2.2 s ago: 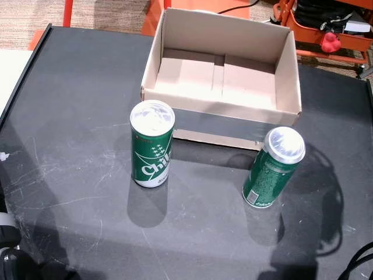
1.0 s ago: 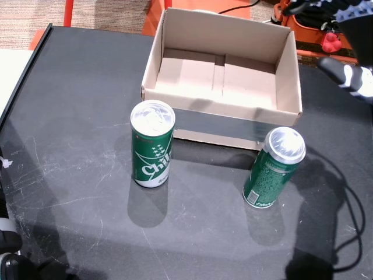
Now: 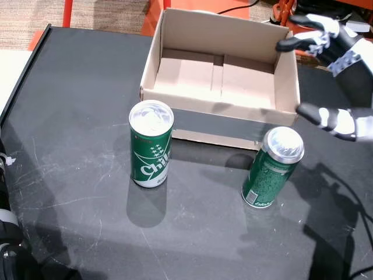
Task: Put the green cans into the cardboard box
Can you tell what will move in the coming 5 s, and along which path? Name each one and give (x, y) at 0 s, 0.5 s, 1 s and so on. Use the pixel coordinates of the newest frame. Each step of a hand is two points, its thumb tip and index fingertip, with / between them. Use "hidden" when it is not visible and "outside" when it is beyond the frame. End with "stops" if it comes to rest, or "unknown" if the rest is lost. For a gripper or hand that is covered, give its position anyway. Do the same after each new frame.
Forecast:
right robot hand: (299, 108)/(291, 19) (271, 138)/(260, 43) (287, 152)/(280, 68) (284, 153)/(275, 73) (279, 156)/(268, 78) (279, 165)/(271, 85) (271, 163)/(265, 76) (256, 156)/(253, 71) (253, 156)/(250, 76) (252, 163)/(249, 86) (253, 165)/(252, 94)

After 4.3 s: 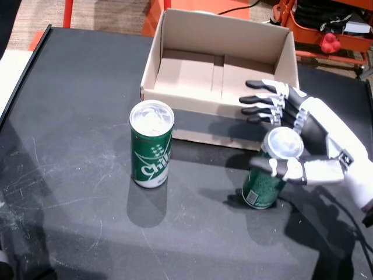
green soda can: (273, 168) (273, 168) (273, 168) (273, 168) (272, 169) (272, 169) (284, 165) (297, 160) (312, 128) (332, 10) (325, 1)
right robot hand: (252, 162)/(248, 83) (253, 164)/(251, 91) (254, 167)/(254, 98) (254, 168)/(256, 105) (249, 168)/(250, 109) (244, 167)/(245, 113) (255, 149)/(260, 111) (267, 131)/(275, 110) (284, 93)/(294, 87) (312, 0)/(323, 0) outside

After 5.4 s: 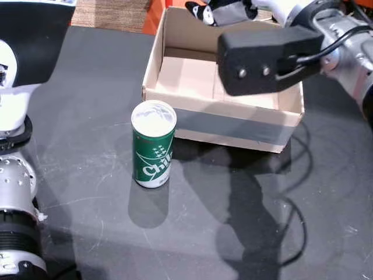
green soda can: hidden (248, 24) (256, 38) (247, 49) (203, 60) (205, 64) (205, 65) stops
left robot hand: outside outside outside outside outside outside outside (212, 194)/(244, 66) (211, 173)/(236, 53) (211, 137)/(223, 31) (210, 101)/(210, 9)
right robot hand: (188, 5)/(195, 0) (191, 47)/(195, 23) (201, 57)/(207, 33) (215, 67)/(209, 33) (227, 74)/(206, 10) (230, 70)/(213, 3) (241, 52)/(243, 2) (252, 35)/(273, 1) (261, 29)/(291, 0) (270, 32)/(300, 0) (278, 34)/(308, 0)

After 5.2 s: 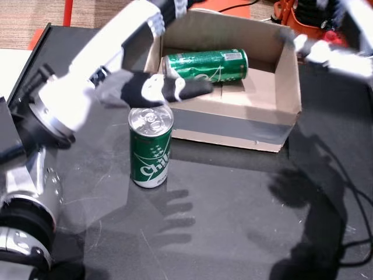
green soda can: (205, 67) (205, 68) (205, 68) (205, 69) (205, 69) (205, 69) (205, 69) (205, 69) (207, 71) (215, 96) (217, 105)
green soda can: (152, 144) (152, 144) (152, 144) (152, 144) (152, 144) (152, 144) (154, 145) (161, 148) (162, 152) stops
left robot hand: (210, 87)/(205, 0) (202, 96)/(196, 8) (194, 106)/(187, 15) (187, 115)/(180, 24) (189, 119)/(180, 37) (189, 118)/(179, 39) (193, 119)/(182, 43) (209, 130)/(195, 56) (208, 140)/(194, 64) (209, 147)/(196, 68) (212, 149)/(199, 70)
right robot hand: (282, 35)/(312, 0) (307, 33)/(333, 1) (332, 32)/(355, 2) (353, 30)/(372, 3) outside outside outside outside outside outside outside

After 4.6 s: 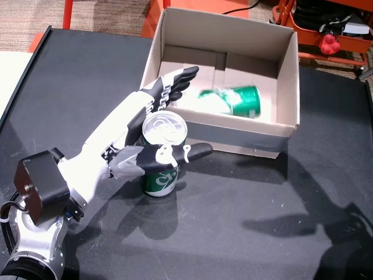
green soda can: (163, 153) (163, 152) (164, 151) (164, 151) (163, 150) (163, 150) (163, 150) (163, 150) (163, 150) (164, 150) (173, 153)
left robot hand: (210, 149)/(196, 69) (213, 149)/(199, 70) (216, 150)/(202, 71) (215, 155)/(205, 72) (211, 161)/(206, 74) (207, 160)/(205, 73) (204, 156)/(202, 75) (207, 152)/(207, 85) (208, 149)/(206, 87) (210, 154)/(207, 93) (218, 157)/(214, 97)
right robot hand: outside outside outside outside (371, 57)/(356, 26) (372, 67)/(356, 24) (371, 76)/(349, 25) (371, 76)/(349, 26) (369, 76)/(347, 29) (372, 74)/(349, 25) outside

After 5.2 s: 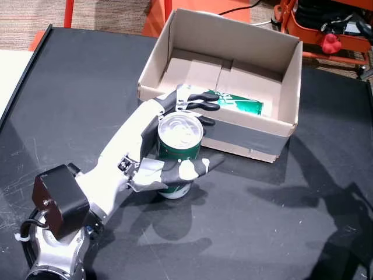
green soda can: (178, 155) (181, 157) (183, 160) (193, 160) (210, 159) (206, 156) (194, 141) (179, 121) hidden hidden (185, 8)
left robot hand: (222, 157)/(217, 97) (224, 165)/(219, 105) (226, 172)/(222, 113) (236, 174)/(232, 119) (252, 166)/(248, 120) (242, 146)/(241, 128) (229, 129)/(226, 119) (216, 116)/(211, 104) outside outside (226, 26)/(205, 5)
right robot hand: outside outside outside outside outside outside outside (360, 79)/(343, 31) (299, 108)/(306, 45) (282, 114)/(294, 45) (283, 114)/(295, 40)

